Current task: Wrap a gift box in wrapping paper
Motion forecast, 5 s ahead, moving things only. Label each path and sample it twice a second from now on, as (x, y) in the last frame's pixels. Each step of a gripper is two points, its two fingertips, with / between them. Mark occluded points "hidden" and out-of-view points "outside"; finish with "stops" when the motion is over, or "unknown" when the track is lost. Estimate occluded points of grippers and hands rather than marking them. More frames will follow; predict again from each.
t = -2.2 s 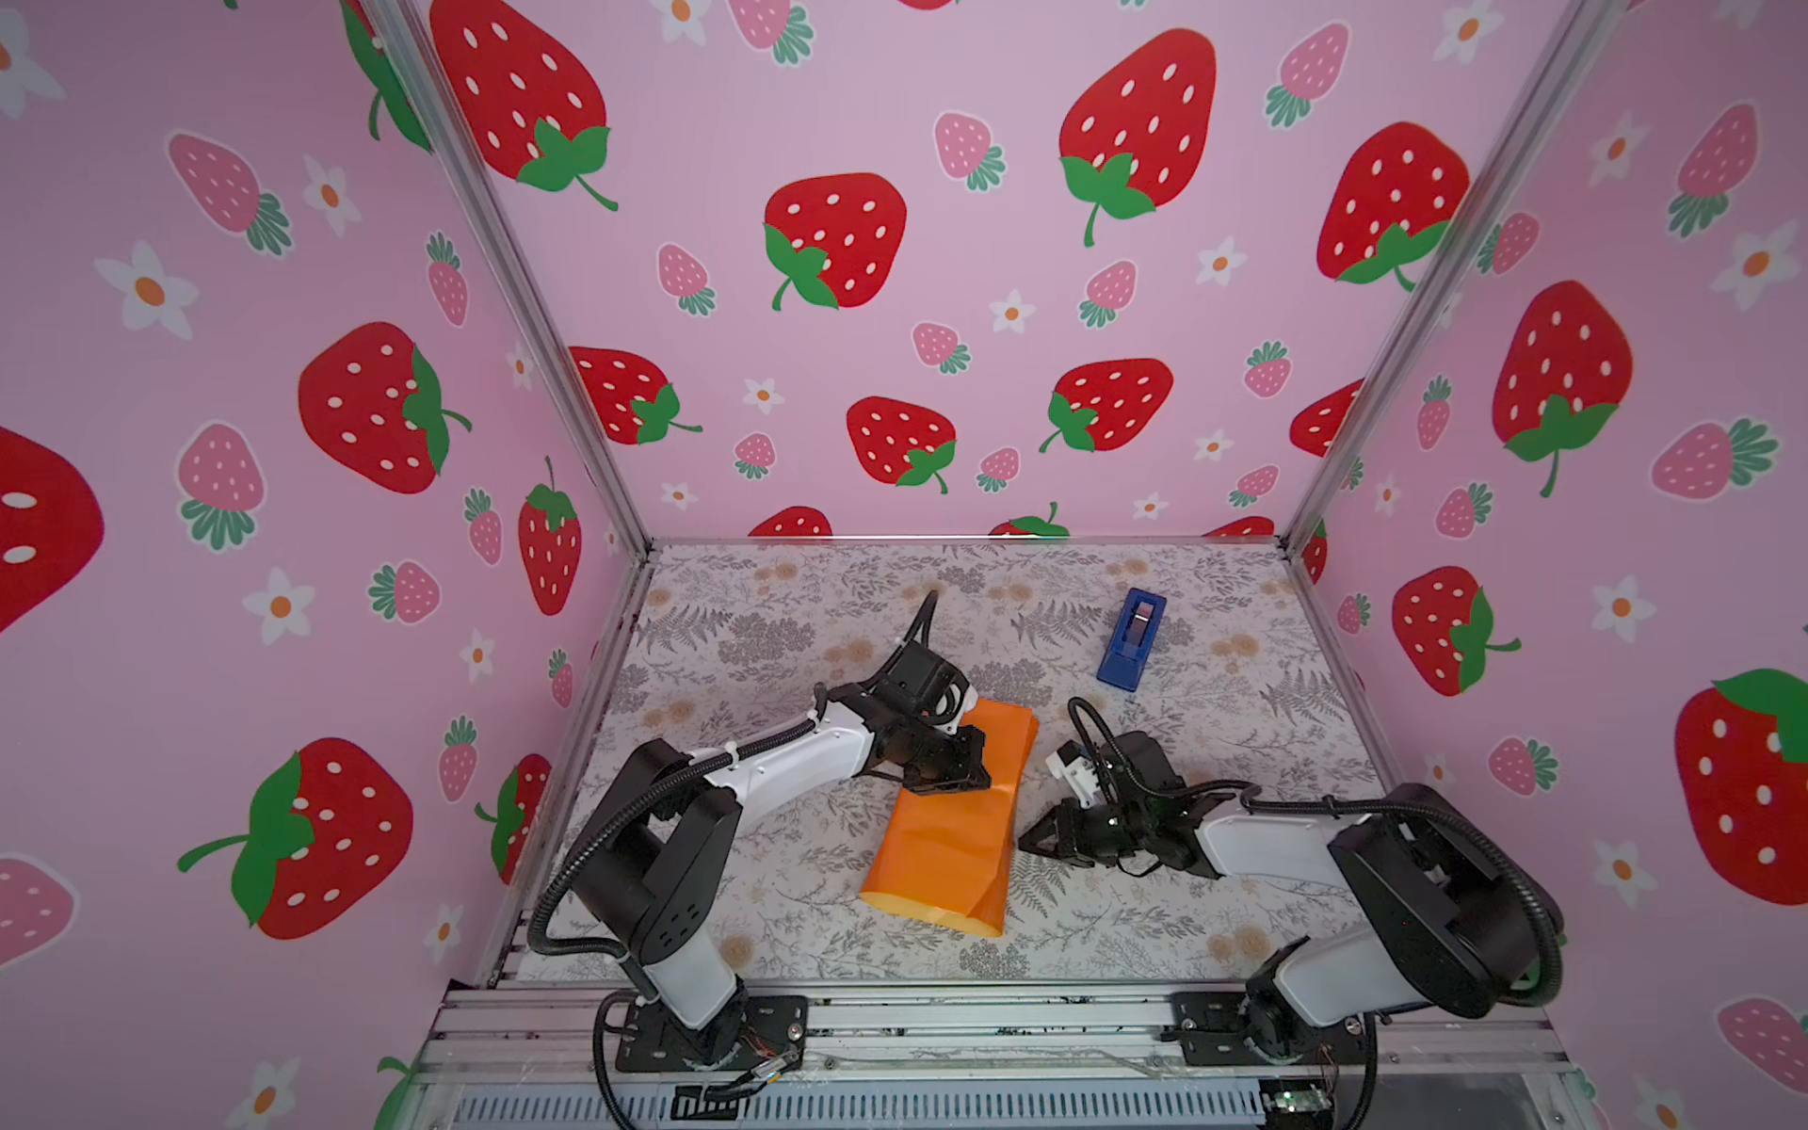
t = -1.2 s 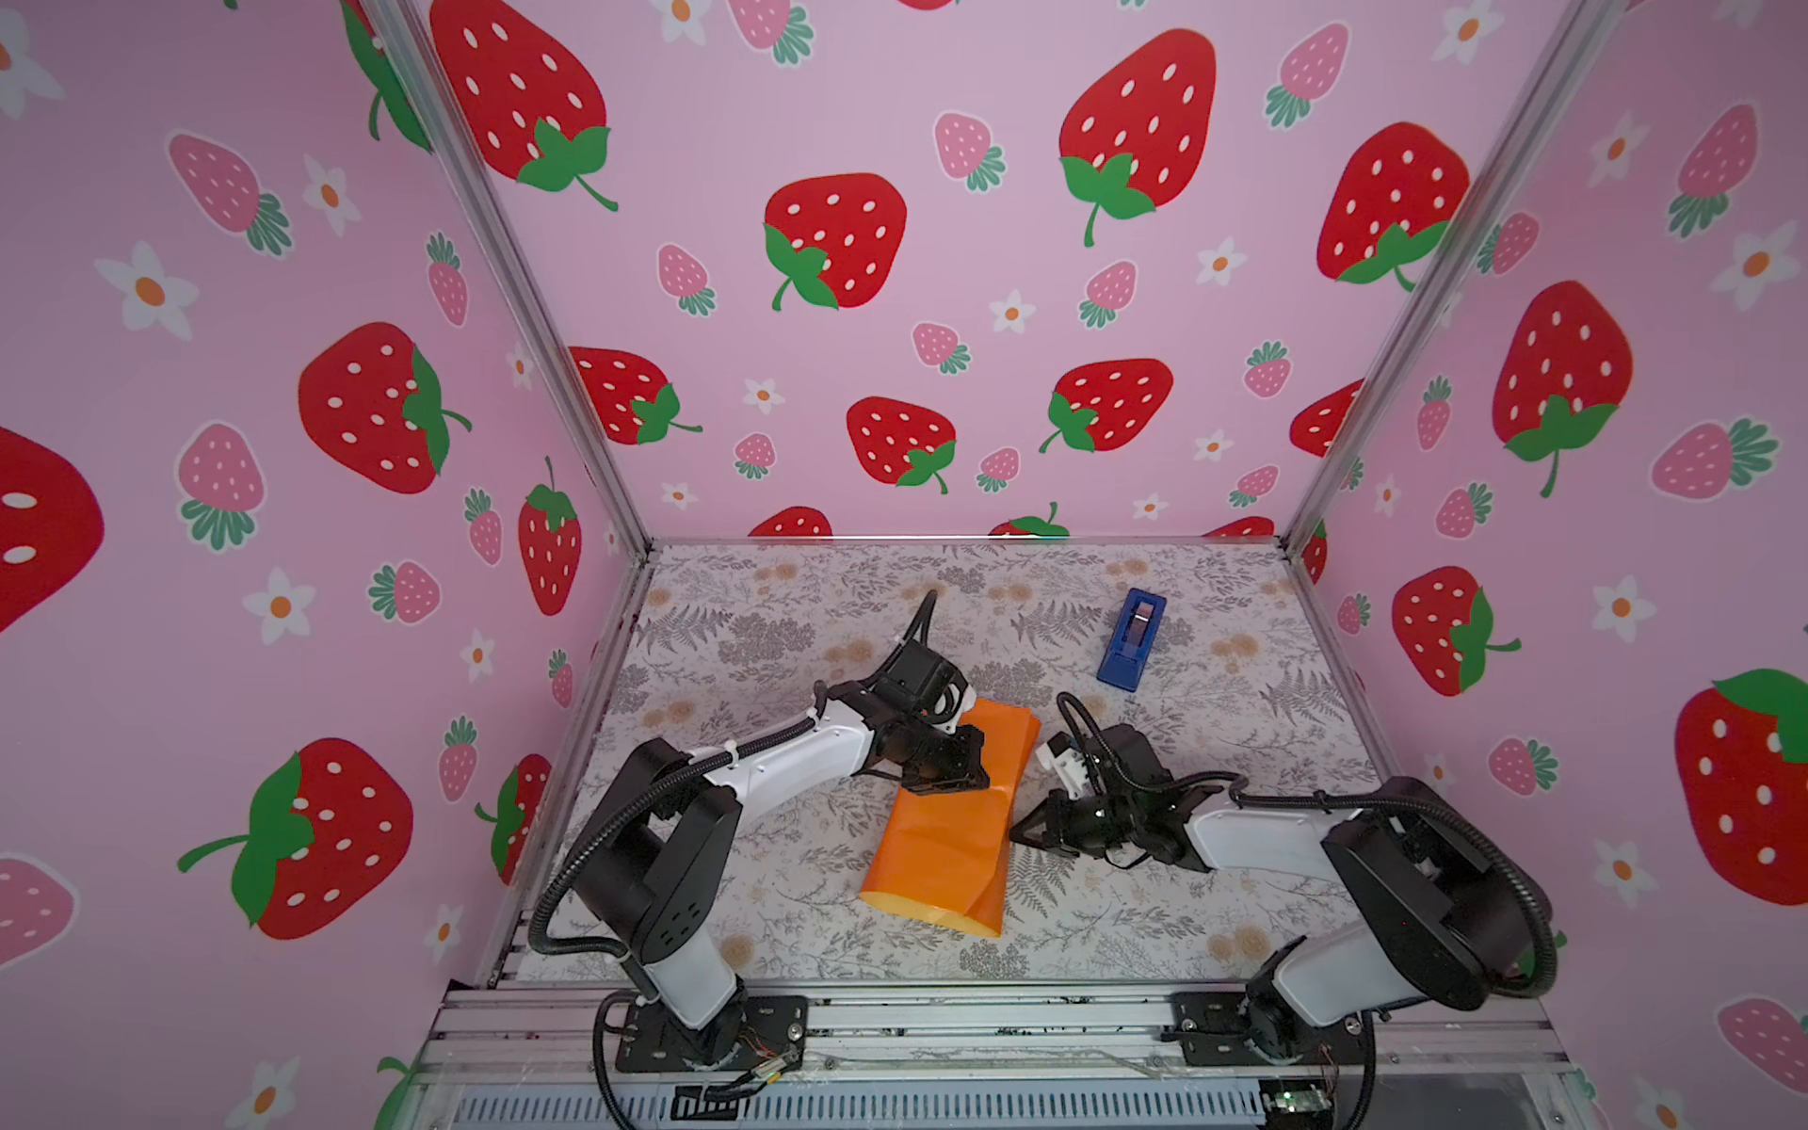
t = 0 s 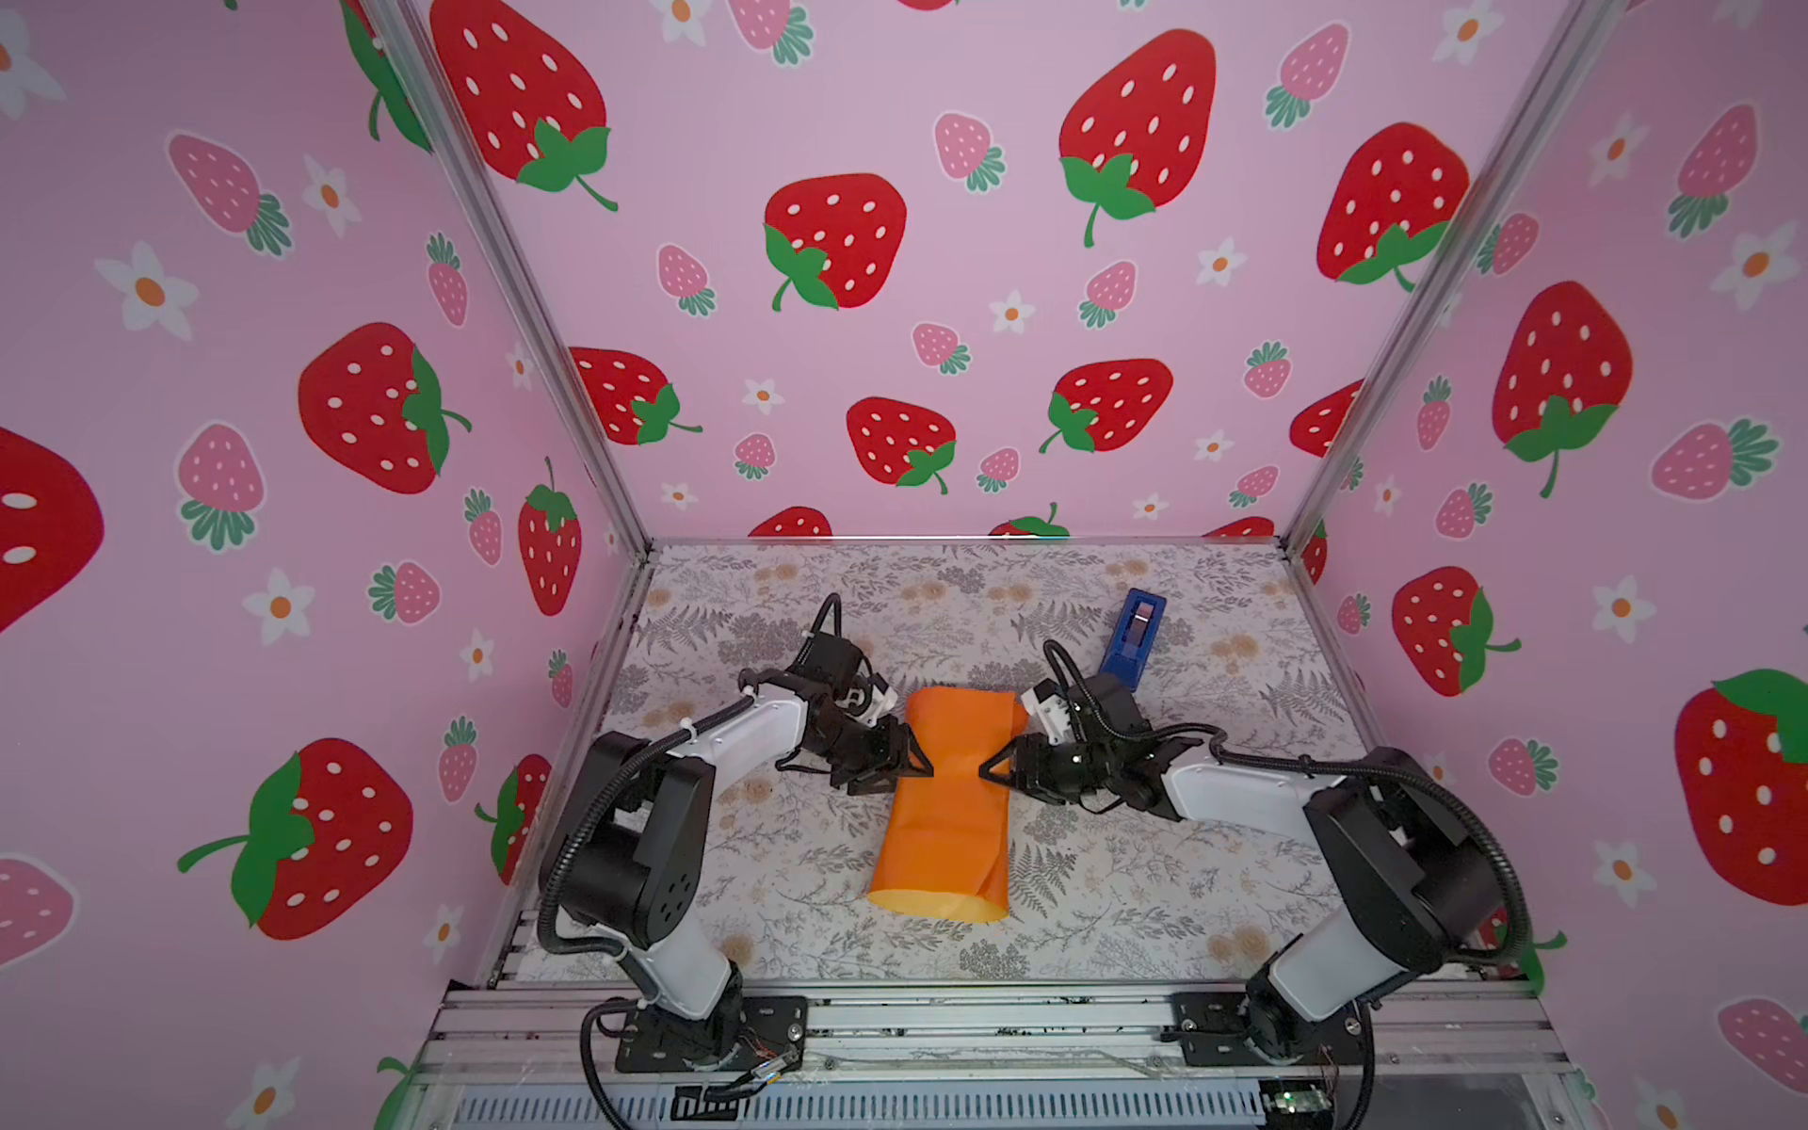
gift box in orange wrapping paper: (952, 802) (963, 768) (960, 768) (957, 767) (955, 761) (959, 750) (963, 737) stops
robot's left gripper: (900, 783)/(929, 771) (899, 748)/(931, 737) (889, 812)/(930, 807) (882, 816)/(925, 813) (893, 817)/(919, 814) (910, 800)/(912, 800) (900, 784)/(920, 785) (905, 795)/(912, 795) (898, 784)/(919, 785) (911, 769)/(921, 769) (915, 774)/(915, 774)
robot's right gripper: (982, 769)/(1002, 781) (985, 722)/(1011, 733) (996, 798)/(1032, 802) (999, 815)/(1038, 818) (997, 810)/(1015, 812) (1006, 798)/(1006, 799) (1000, 786)/(1020, 790) (998, 786)/(1018, 790) (1007, 781)/(1007, 781) stops

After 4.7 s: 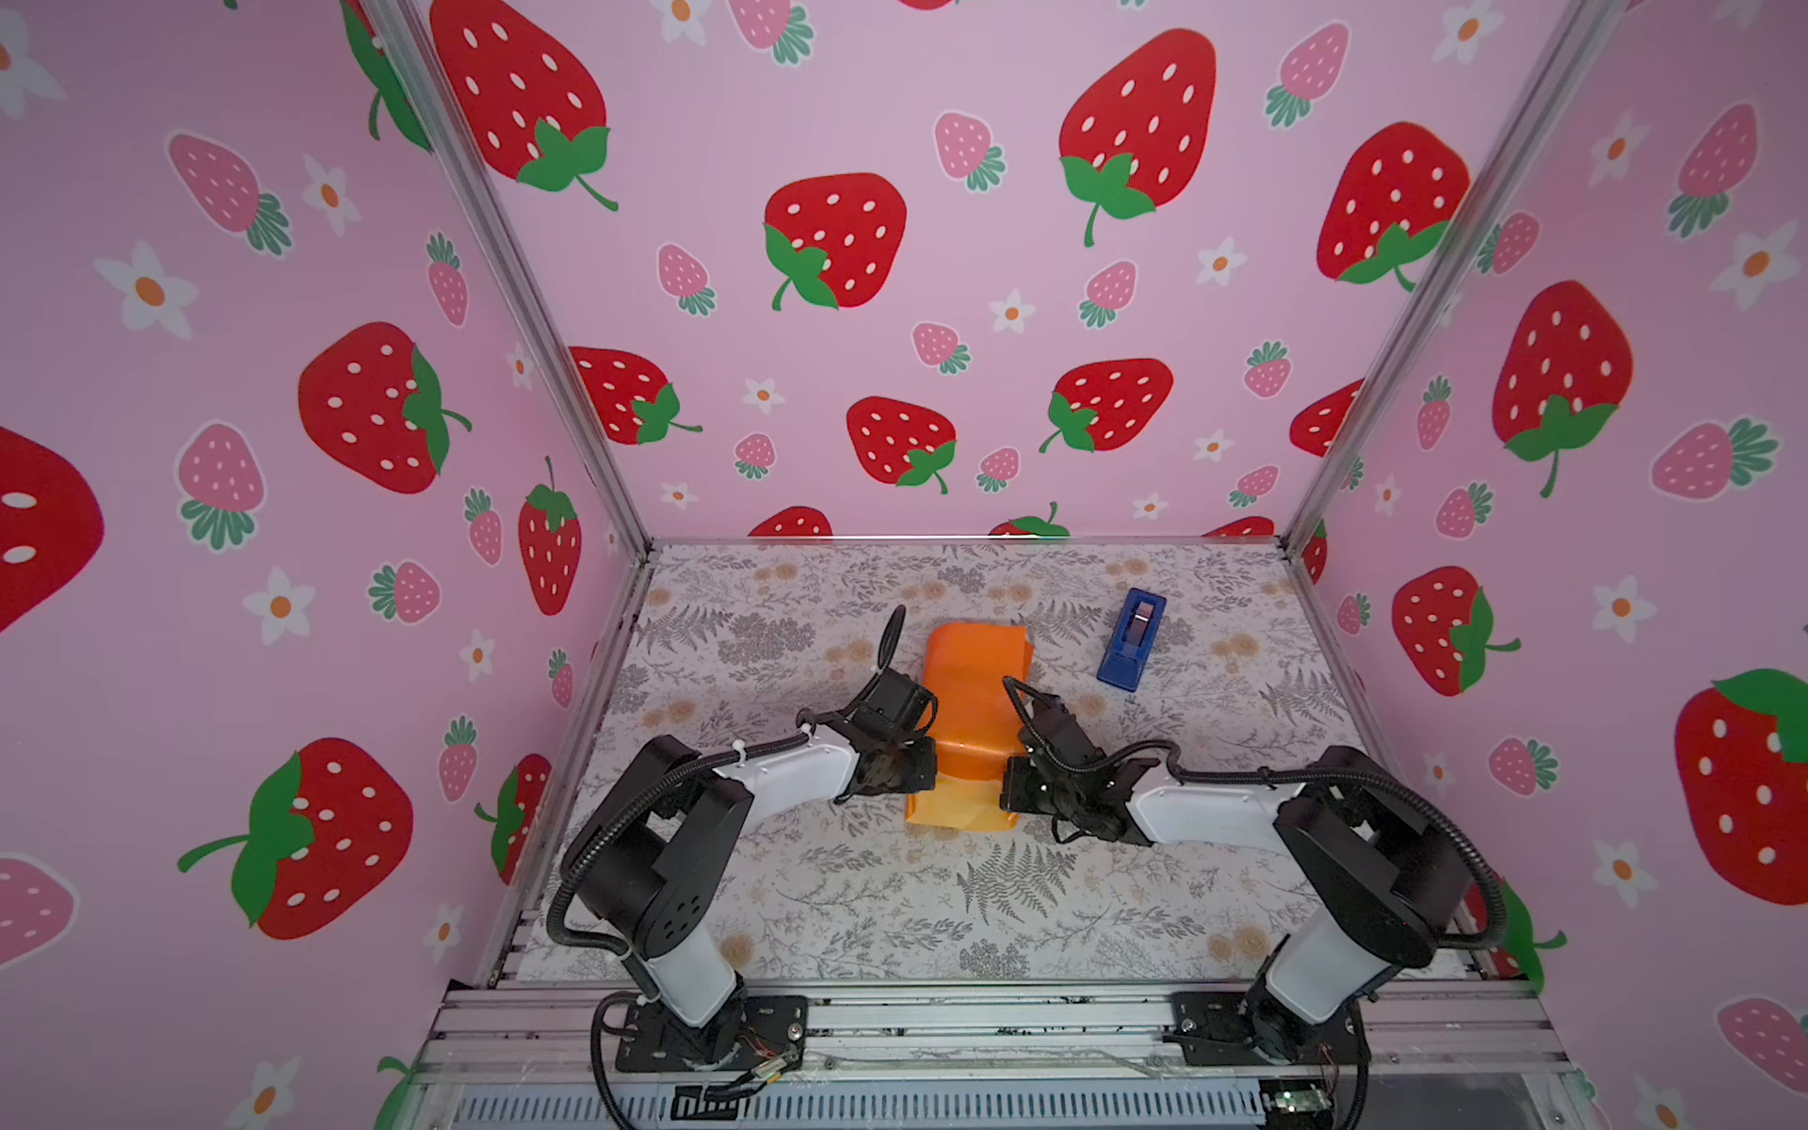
gift box in orange wrapping paper: (969, 723) (967, 733) (986, 746) stops
robot's left gripper: (917, 769)/(919, 769) (915, 782)/(915, 782) (899, 768)/(927, 772) (945, 710)/(966, 725) (955, 712)/(967, 740) (959, 726)/(962, 757) (967, 736)/(969, 766) (969, 735)/(970, 764) (969, 734)/(971, 764) (995, 736)/(995, 765) (1019, 761)/(1018, 775)
robot's right gripper: (1006, 780)/(1006, 780) (1012, 781)/(1012, 781) (1032, 787)/(1032, 787) (1048, 793)/(1071, 794) (1014, 763)/(1060, 762) (1021, 771)/(1071, 768) (1019, 787)/(1076, 784) (1017, 784)/(1073, 782) (1036, 790)/(1077, 790) stops

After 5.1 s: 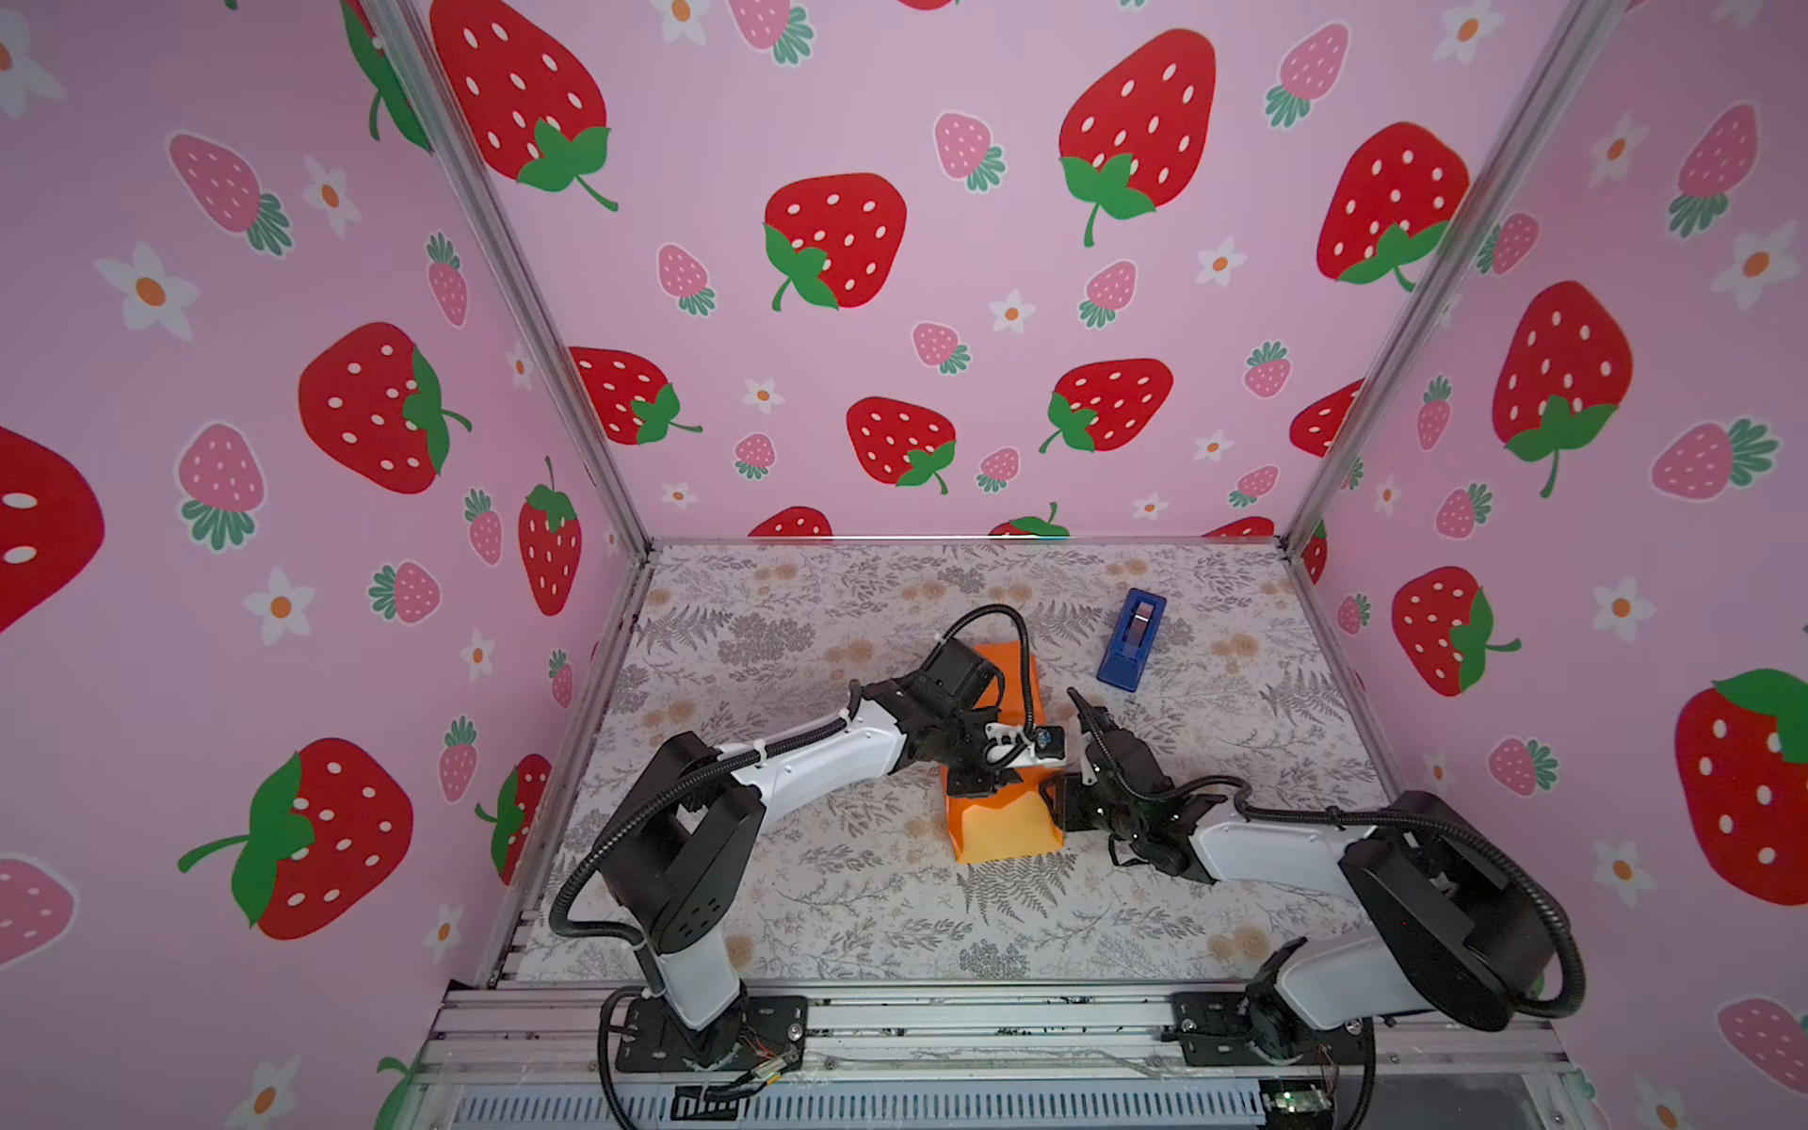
robot's left gripper: (1020, 763)/(1019, 777) (1014, 769)/(1014, 784) (1022, 759)/(1022, 772) (1006, 735)/(1007, 763) (939, 750)/(936, 805) (957, 724)/(950, 794) (971, 726)/(964, 796) (974, 725)/(971, 795) (978, 720)/(981, 787) stops
robot's right gripper: (1043, 785)/(1067, 786) (1045, 785)/(1067, 786) (1047, 787)/(1067, 788) (1053, 788)/(1063, 789) (1053, 788)/(1062, 788) (1052, 787)/(1061, 788) (1051, 788)/(1060, 788) (1051, 788)/(1059, 788) (1050, 787)/(1059, 787) (1054, 779)/(1069, 779) (1010, 811)/(1026, 809)

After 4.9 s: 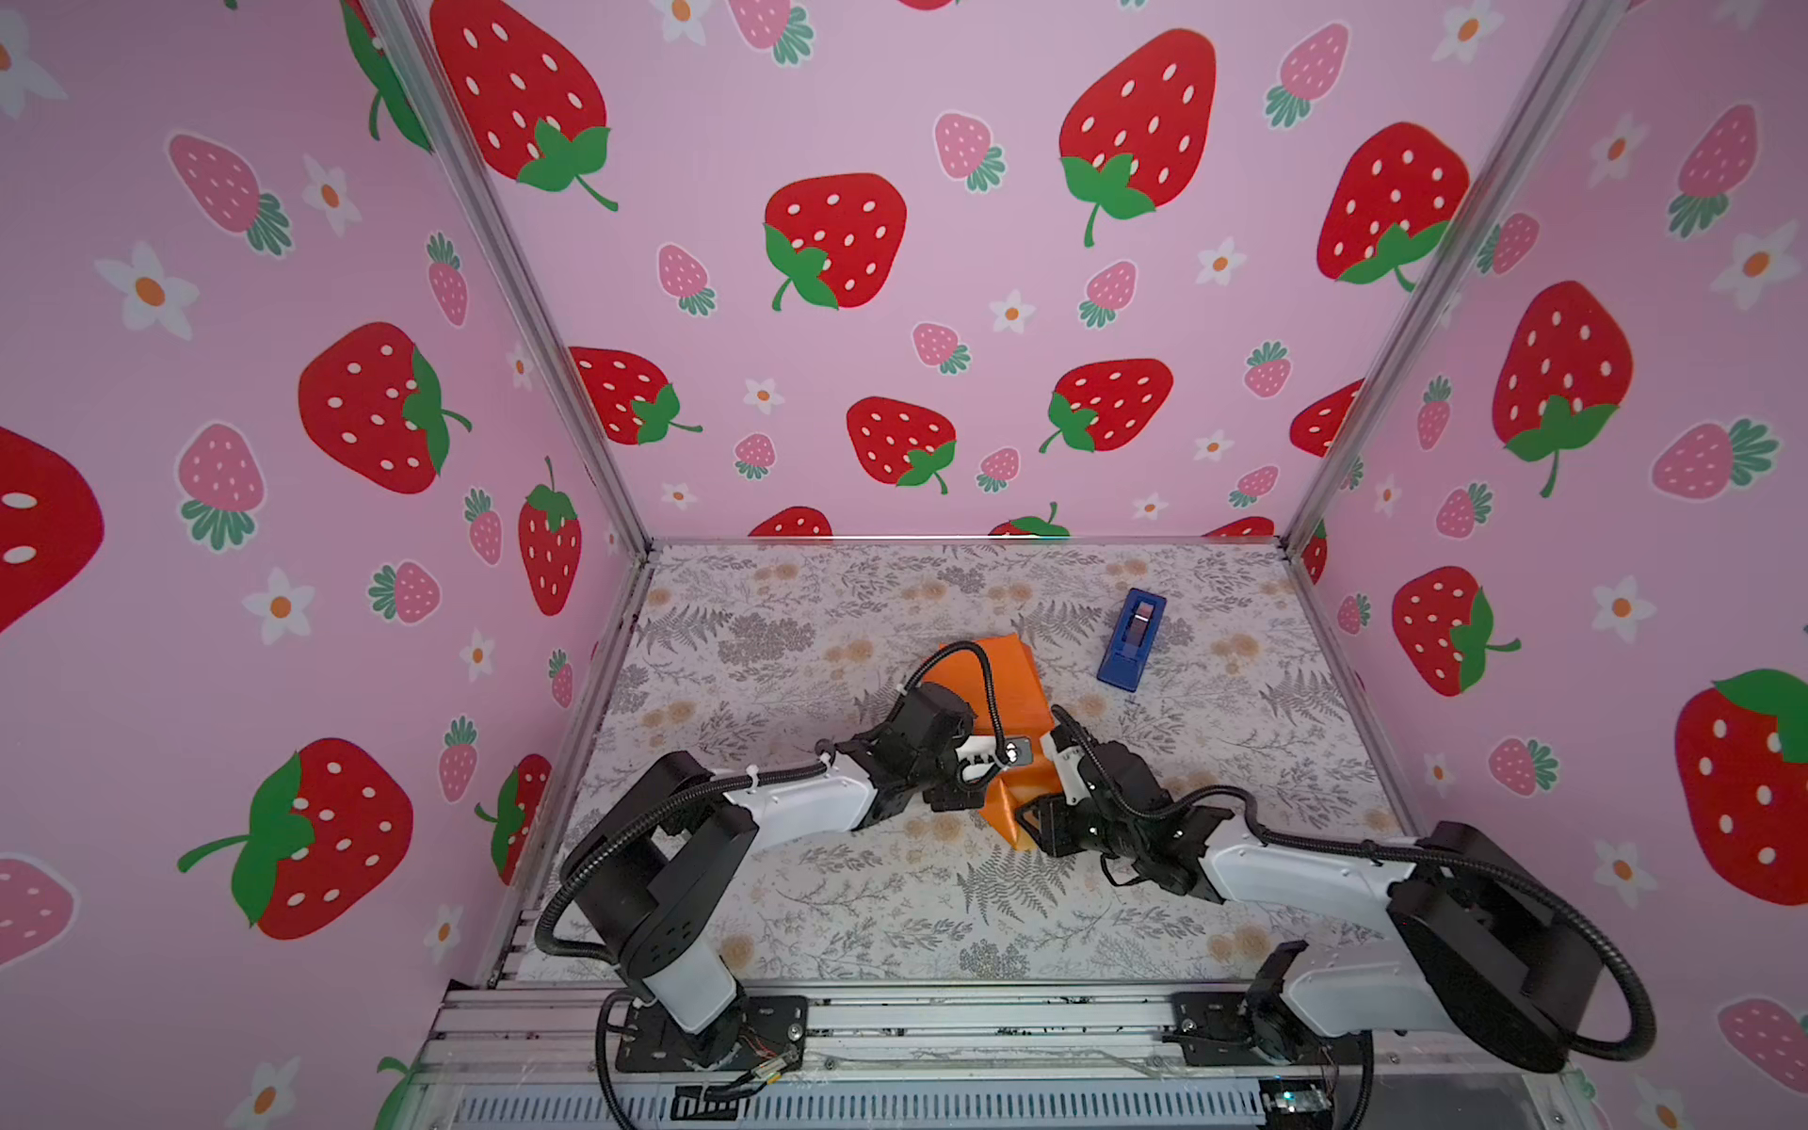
robot's right gripper: (1016, 812)/(1033, 810) (1007, 804)/(1011, 804) (1016, 792)/(1018, 792) (1028, 783)/(1030, 783) (980, 803)/(980, 803) (989, 789)/(989, 789) (998, 780)/(998, 780) (1018, 784)/(1018, 784) (1016, 779)/(1016, 779) (1089, 742)/(1094, 746) (1070, 770)/(1091, 779)

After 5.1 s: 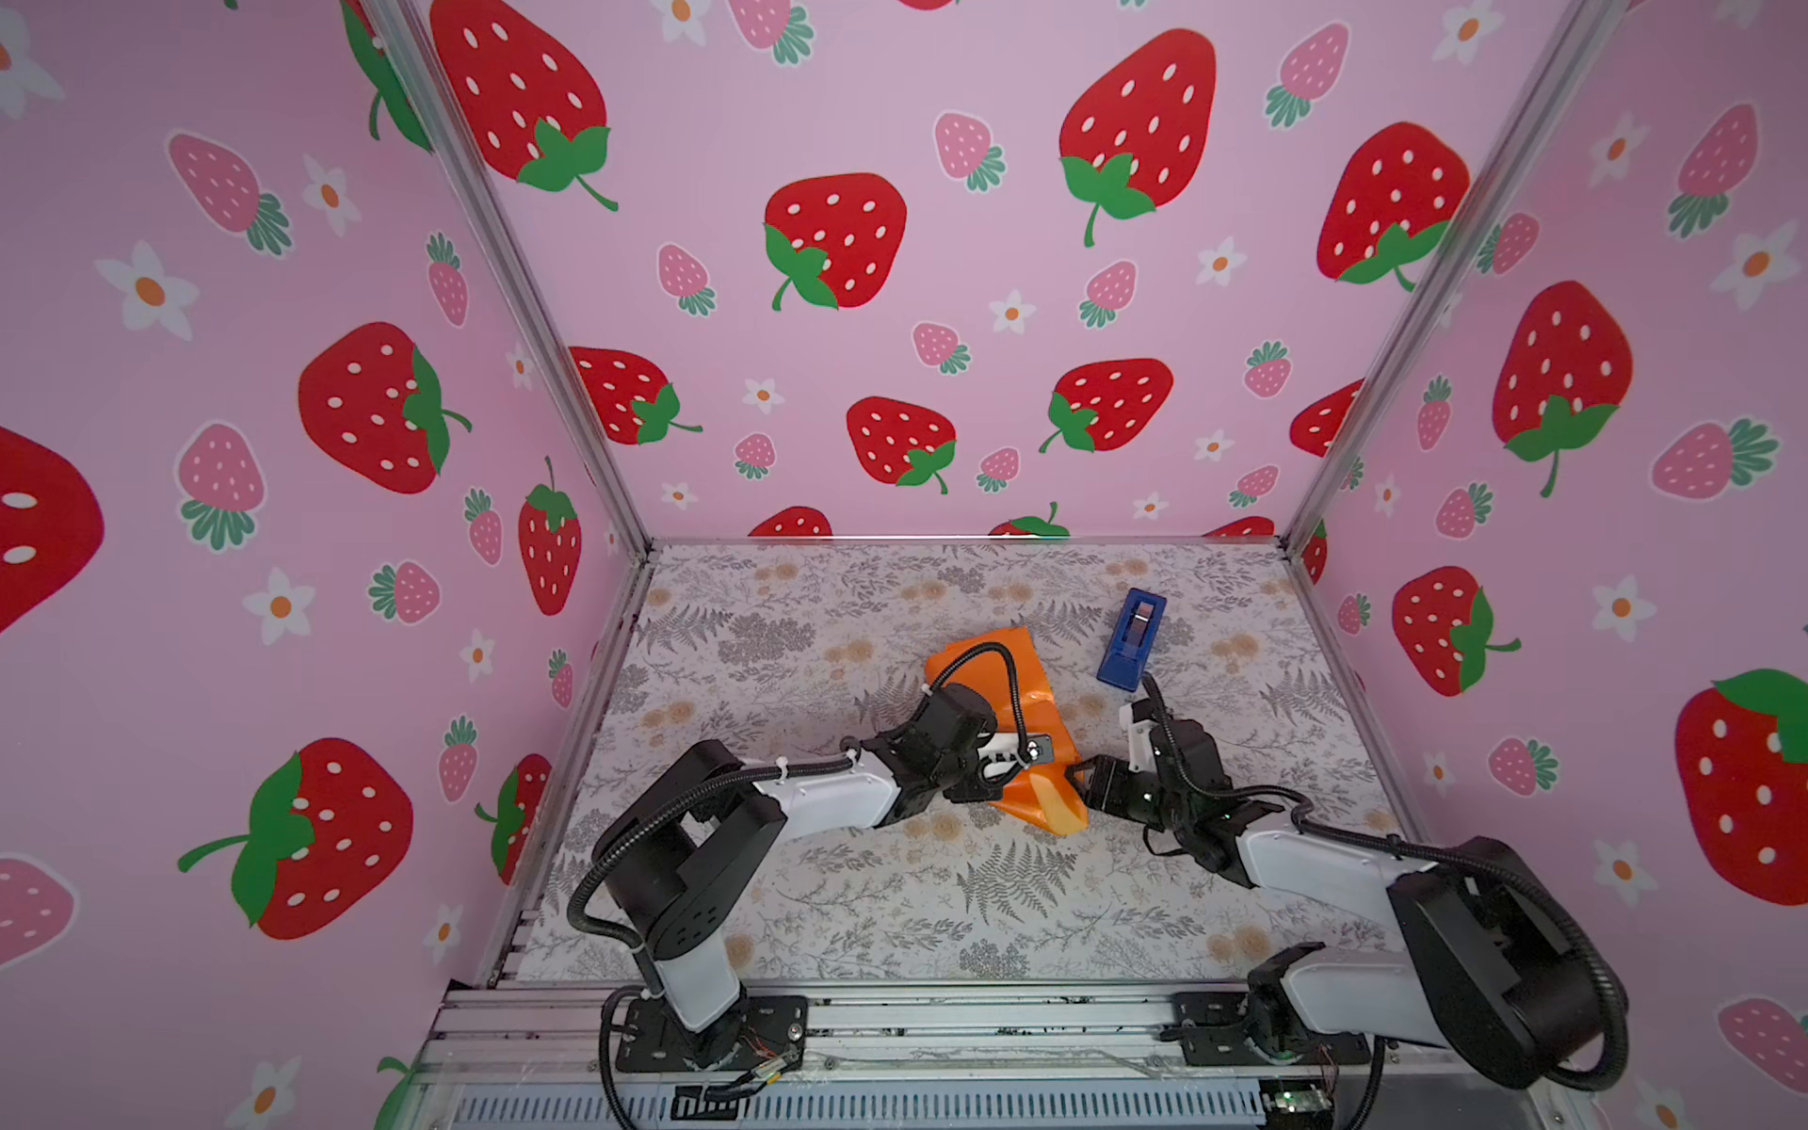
robot's right gripper: (1068, 770)/(1089, 780) (1059, 759)/(1075, 767) (1058, 779)/(1069, 784) (1060, 790)/(1060, 790) (1038, 775)/(1038, 775) (1018, 774)/(1030, 780) (1026, 795)/(1044, 802) (1014, 776)/(1032, 784) (1022, 775)/(1039, 784) (1023, 775)/(1042, 785) (1027, 787)/(1050, 799)

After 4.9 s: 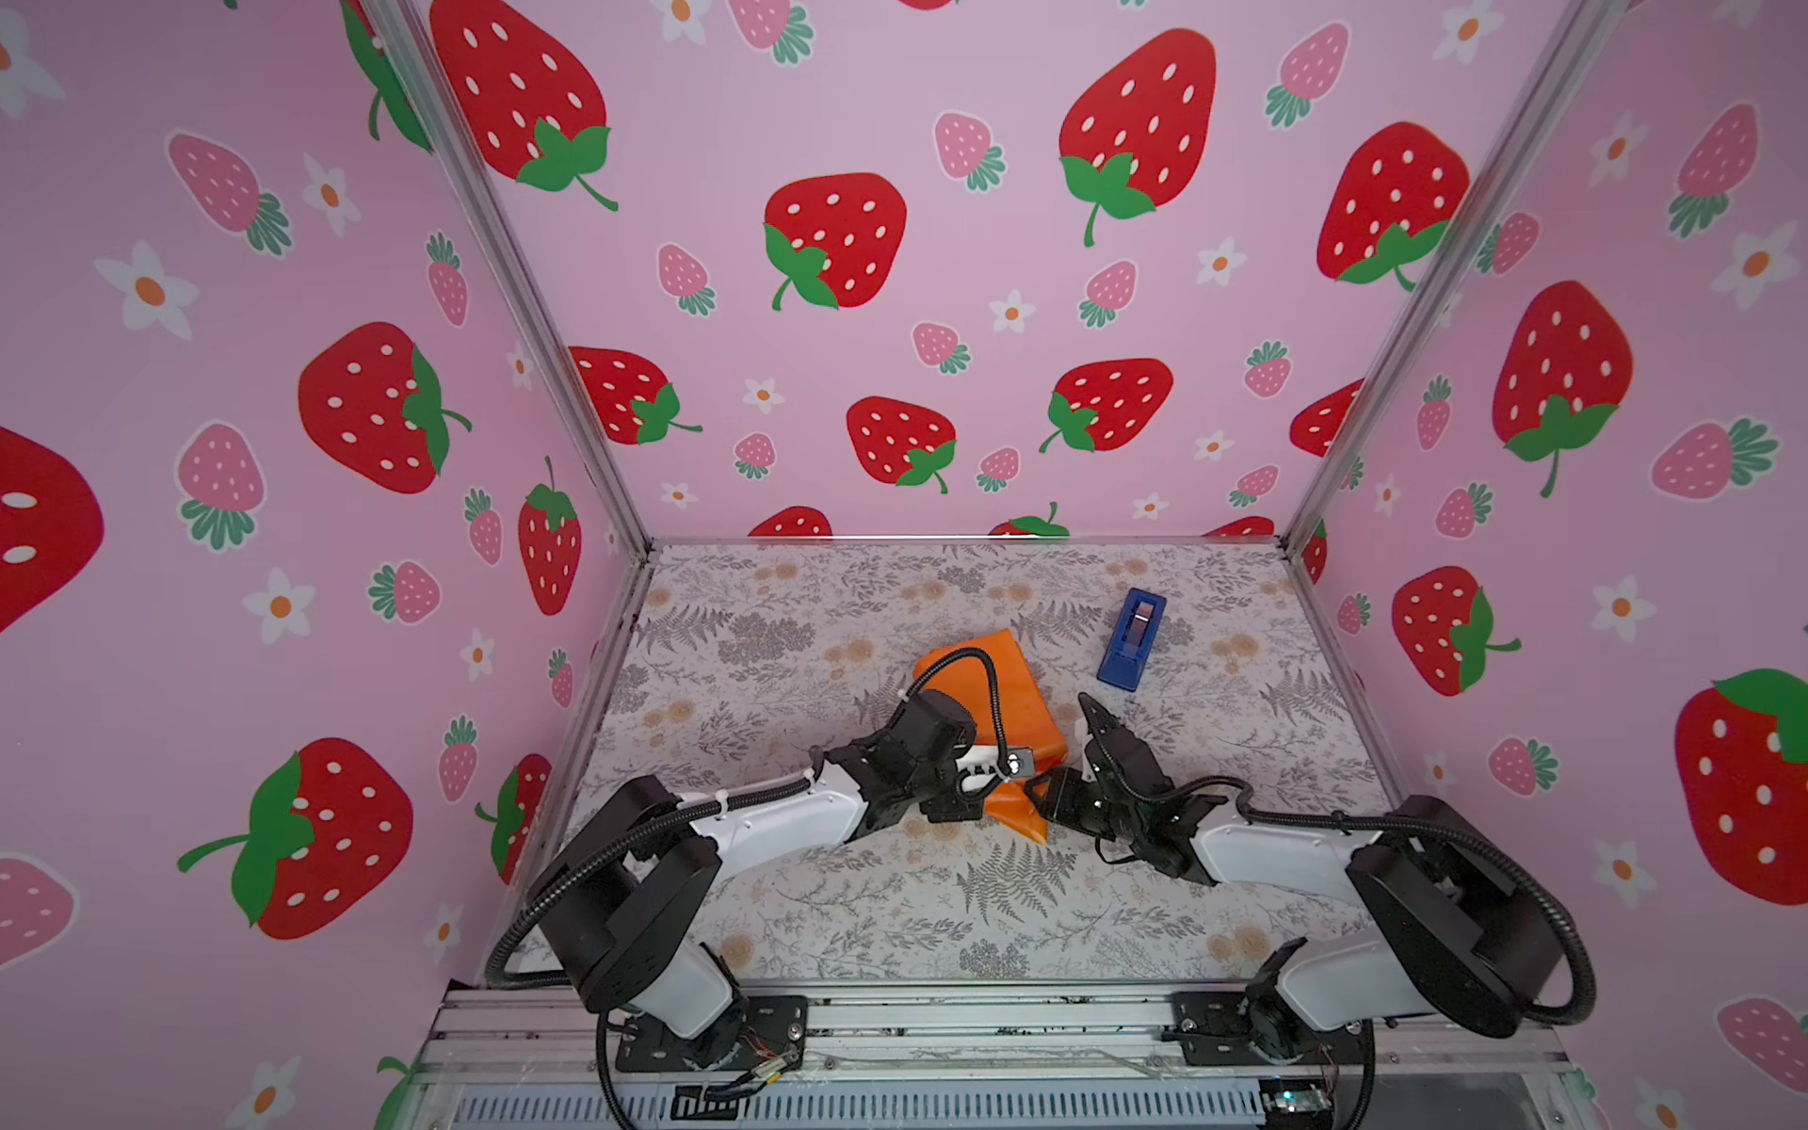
robot's right gripper: (1026, 786)/(1046, 796) (1021, 773)/(1056, 793) (1010, 775)/(1045, 790) (1004, 804)/(1036, 810) (1000, 795)/(1027, 799) (991, 778)/(1015, 783) (1023, 786)/(1031, 788) (1023, 786)/(1031, 788) (1019, 776)/(1027, 778) (1018, 758)/(1023, 760) (1000, 760)/(1016, 770)

